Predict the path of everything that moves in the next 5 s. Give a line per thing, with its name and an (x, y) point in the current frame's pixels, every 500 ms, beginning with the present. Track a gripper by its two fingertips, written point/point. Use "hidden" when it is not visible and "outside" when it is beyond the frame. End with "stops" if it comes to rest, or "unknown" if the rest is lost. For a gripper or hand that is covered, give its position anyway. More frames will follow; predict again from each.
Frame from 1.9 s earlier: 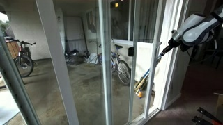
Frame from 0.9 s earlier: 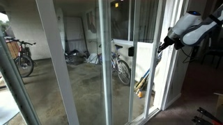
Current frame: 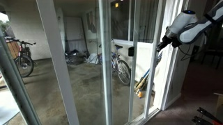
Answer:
gripper: (158, 51)/(158, 52) (158, 52)/(158, 52) (158, 52)/(158, 52) (158, 52)/(158, 52) (158, 51)/(157, 52) (158, 52)/(156, 53) (159, 52)/(155, 53) (157, 52)/(156, 53) (153, 49)/(153, 49) (154, 49)/(154, 49) (154, 51)/(153, 51)

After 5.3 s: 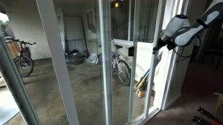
white-framed sliding glass door: (110, 60) (111, 60) (111, 60) (114, 60) (119, 59) (124, 59) (129, 59) (134, 58) (137, 57) stops
gripper: (154, 54)/(153, 54) (154, 53)/(153, 54) (153, 52)/(153, 53) (154, 52)/(154, 52) (156, 51)/(155, 51) (158, 50)/(158, 50) (161, 50)/(161, 50) (164, 49)/(164, 49) (167, 48)/(166, 49) stops

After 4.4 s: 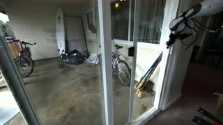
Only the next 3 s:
gripper: (168, 48)/(167, 48) (168, 48)/(167, 48) (165, 54)/(165, 54) (162, 62)/(162, 62) (166, 63)/(166, 64) (170, 64)/(170, 64) (171, 63)/(171, 64)

